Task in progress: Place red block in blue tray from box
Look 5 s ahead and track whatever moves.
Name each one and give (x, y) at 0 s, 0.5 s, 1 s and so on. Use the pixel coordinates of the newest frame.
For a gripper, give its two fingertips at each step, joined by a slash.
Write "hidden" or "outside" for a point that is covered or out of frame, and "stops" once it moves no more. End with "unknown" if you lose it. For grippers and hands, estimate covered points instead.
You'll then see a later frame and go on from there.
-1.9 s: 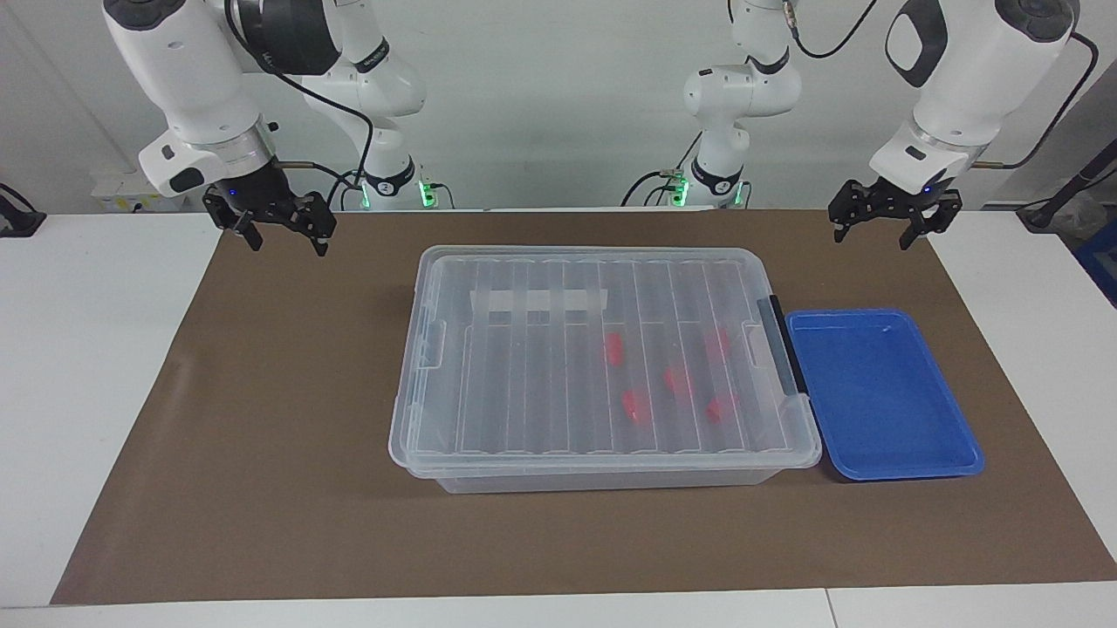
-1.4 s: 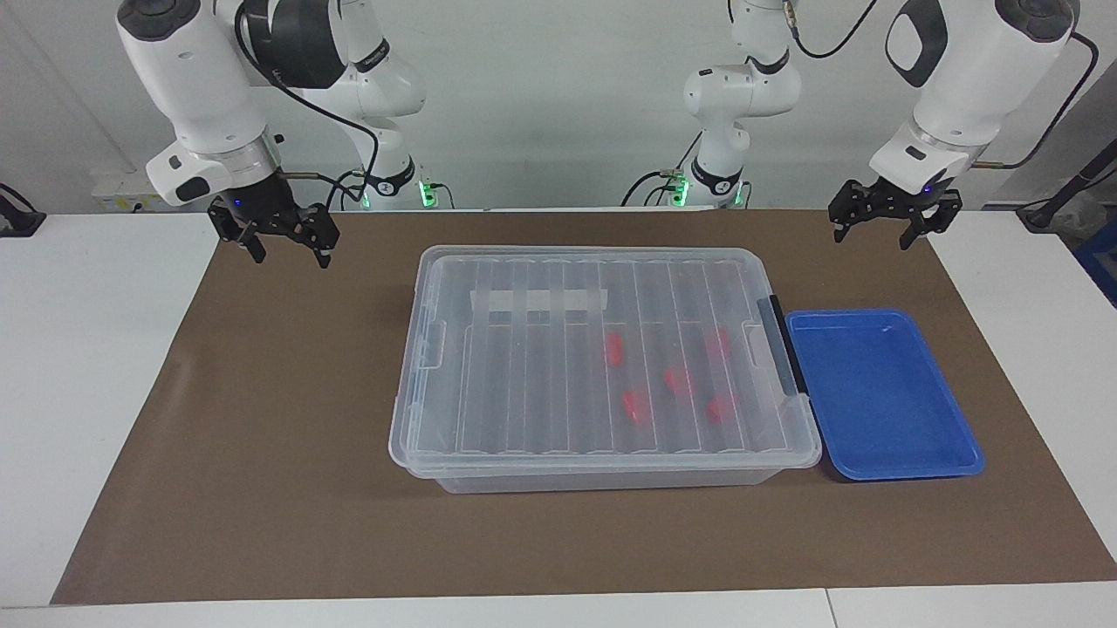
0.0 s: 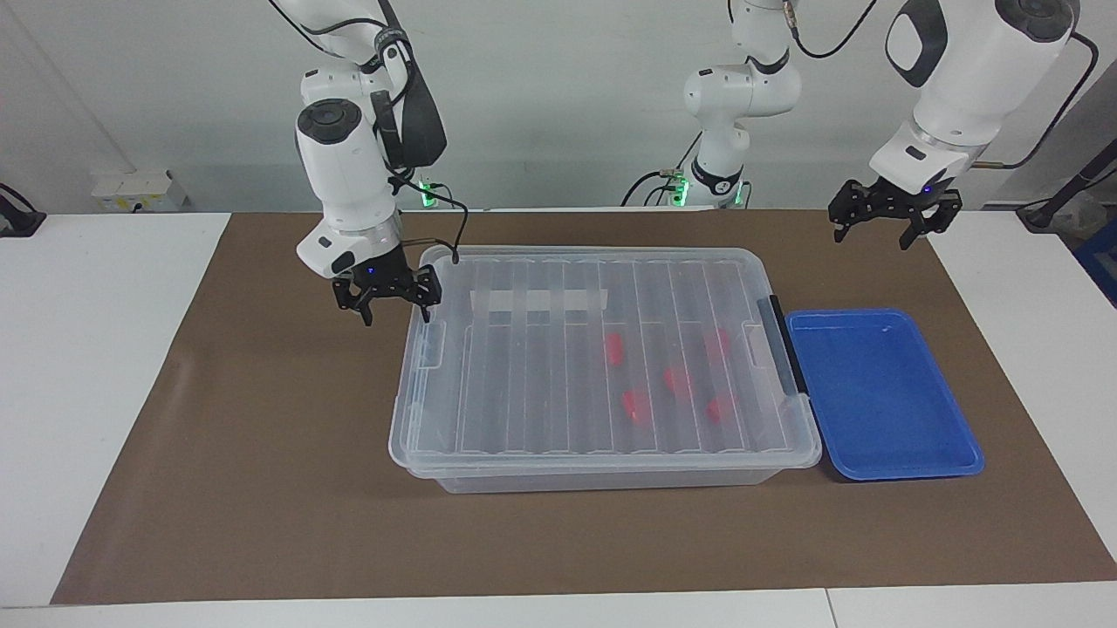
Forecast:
clear plastic box lid: (600, 354) (589, 352) (509, 356) (477, 356) (448, 356) stops
red block: (677, 380) (677, 380) (677, 380) (677, 380) (677, 380) (677, 380) (677, 380) (678, 382) (680, 384) (688, 378) (722, 348)
robot's left gripper: (843, 237)/(904, 243) (843, 237)/(904, 243) (843, 237)/(904, 243) (843, 237)/(904, 243) (840, 231)/(902, 237) (799, 284)/(846, 268) (731, 342)/(771, 319) (670, 385)/(710, 363) (660, 392)/(699, 375) (673, 388)/(688, 382) (711, 351)/(726, 342)
robot's right gripper: (372, 322)/(425, 319) (342, 321)/(397, 320) (285, 323)/(341, 317) (251, 326)/(309, 314) (228, 326)/(287, 313) (221, 325)/(281, 313) (227, 314)/(288, 310) (253, 281)/(313, 286) (258, 255)/(320, 263) (272, 249)/(334, 258) (266, 249)/(328, 259)

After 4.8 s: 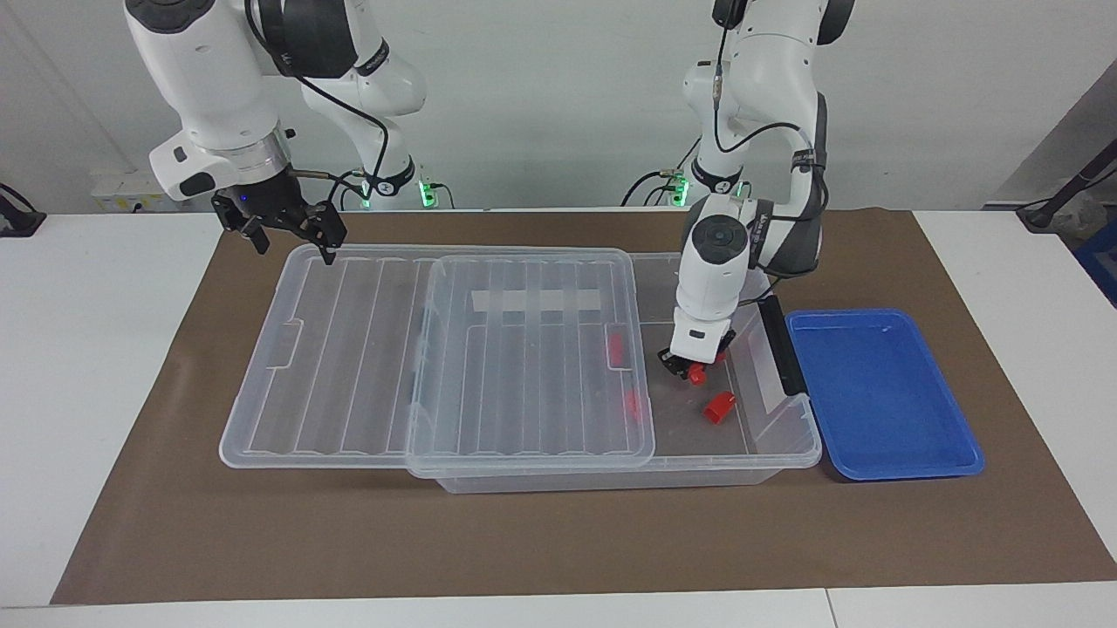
clear plastic box lid: (445, 356) (445, 356) (445, 356) (445, 356) (445, 356) (445, 356) (461, 356) (504, 356) (541, 356) (569, 355) (581, 354)
red block: (695, 370) (754, 322) (863, 339) (878, 363) (845, 368) stops
robot's left gripper: (684, 376)/(699, 369) (759, 308)/(776, 300) (879, 342)/(898, 339) (861, 364)/(879, 365) (839, 367)/(856, 369) (833, 364)/(869, 368) (863, 334)/(911, 335) (872, 295)/(922, 294) (911, 206)/(969, 202) (868, 202)/(933, 205) (865, 201)/(930, 205)
robot's right gripper: (266, 249)/(328, 259) (264, 249)/(326, 259) (253, 262)/(297, 269) (238, 299)/(239, 299) (242, 317)/(242, 317) (247, 320)/(248, 320) (268, 322)/(268, 322) (303, 323)/(304, 323) (361, 318)/(362, 318) (398, 310)/(399, 310) (400, 314)/(400, 314)

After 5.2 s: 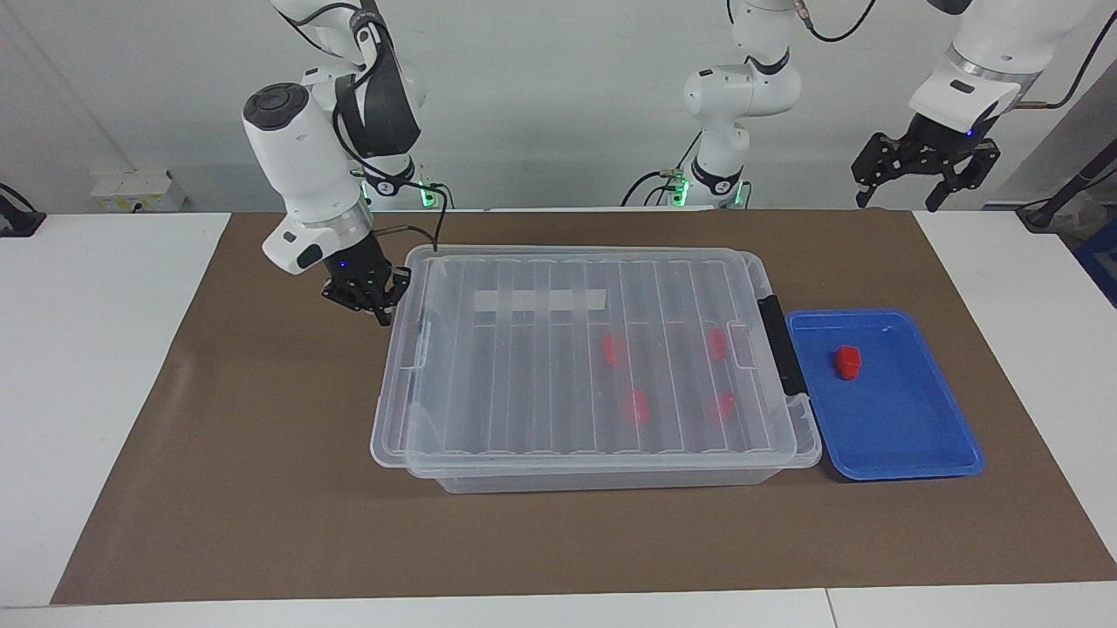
robot's left gripper: (866, 202)/(931, 205) (861, 222)/(924, 225) (856, 233)/(919, 236) (855, 247)/(917, 251) (857, 239)/(920, 242) stops
robot's right gripper: (388, 321)/(389, 321) (377, 330)/(378, 330) (398, 327)/(399, 327) (410, 324)/(410, 324) (364, 313)/(364, 313) (289, 292)/(317, 294) (255, 248)/(316, 256) (261, 245)/(321, 254) stops

